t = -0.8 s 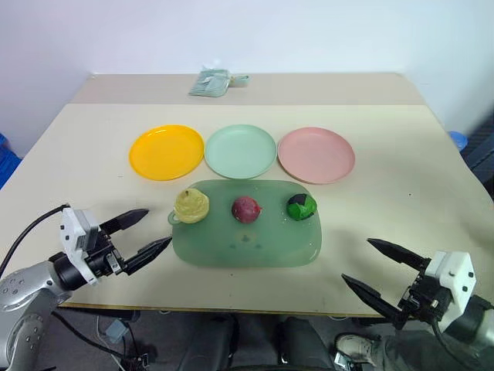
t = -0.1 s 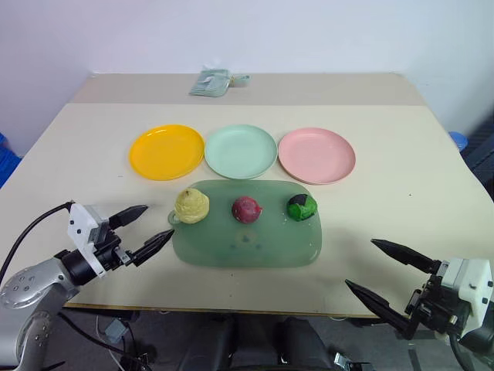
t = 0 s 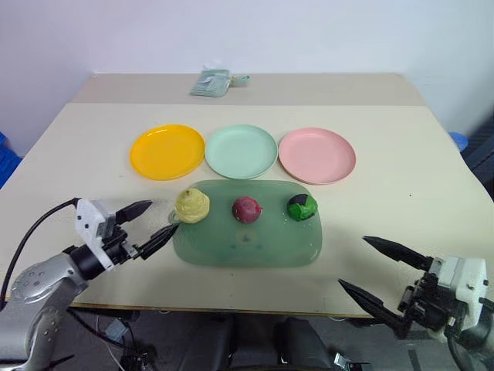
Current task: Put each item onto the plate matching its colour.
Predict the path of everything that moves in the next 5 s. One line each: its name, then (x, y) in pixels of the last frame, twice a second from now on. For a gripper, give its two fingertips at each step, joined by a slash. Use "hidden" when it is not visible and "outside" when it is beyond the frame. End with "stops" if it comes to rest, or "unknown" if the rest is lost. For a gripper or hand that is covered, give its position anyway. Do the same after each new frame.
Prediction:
yellow pear: (191, 206) (191, 204) (191, 203) (181, 185) (172, 164) (162, 147) (157, 148) stops
red round fruit: (246, 209) (248, 209) (249, 209) (248, 209) (246, 209) (244, 209) (240, 209) (240, 209) (230, 203) (225, 201) (225, 202)
green round vegetable: (302, 207) (303, 207) (305, 207) (303, 207) (302, 206) (299, 206) (295, 205) (296, 203) (301, 198) stops
left gripper: (153, 202)/(180, 223) (168, 195)/(195, 211) (184, 188)/(209, 198) (174, 171)/(198, 177) (165, 151)/(187, 152) (151, 134)/(176, 131) (158, 160)/(186, 186) (167, 202)/(181, 240) (168, 201)/(182, 238) (169, 197)/(186, 232) (160, 207)/(179, 241)
right gripper: (363, 237)/(338, 280) (338, 210)/(318, 249) (313, 182)/(299, 218) (314, 173)/(296, 206) (315, 162)/(294, 191) (314, 153)/(291, 180) (278, 163)/(259, 190) (252, 187)/(240, 217) (249, 187)/(240, 206) (254, 163)/(244, 178) (238, 161)/(226, 185)

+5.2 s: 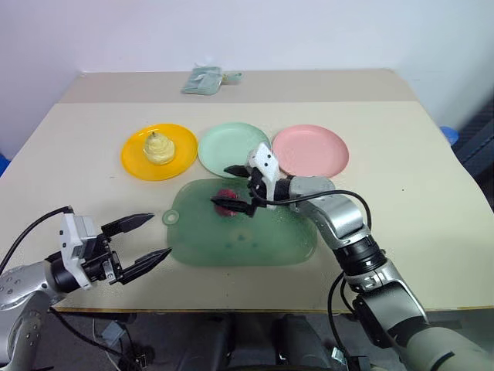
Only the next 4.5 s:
red round fruit: (225, 202) (225, 202) (224, 175) (302, 120) (304, 148) stops
green round vegetable: (302, 196) (302, 196) (302, 196) (298, 196) (296, 196) (299, 196) (302, 196) (290, 185) (254, 146) (246, 145)
left gripper: (154, 215)/(172, 249) (150, 223)/(170, 257) (149, 216)/(171, 250) (168, 184)/(192, 213) (177, 181)/(199, 213) (192, 175)/(212, 206) (192, 178)/(211, 209) (185, 185)/(205, 216) (167, 177)/(195, 201) (150, 168)/(184, 186)
right gripper: (224, 170)/(211, 199) (218, 187)/(205, 216) (218, 161)/(208, 182) (303, 107)/(284, 117) (307, 134)/(289, 141) (315, 155)/(296, 172) (299, 179)/(283, 201) (289, 175)/(275, 196) (253, 137)/(237, 150) (245, 134)/(227, 140)

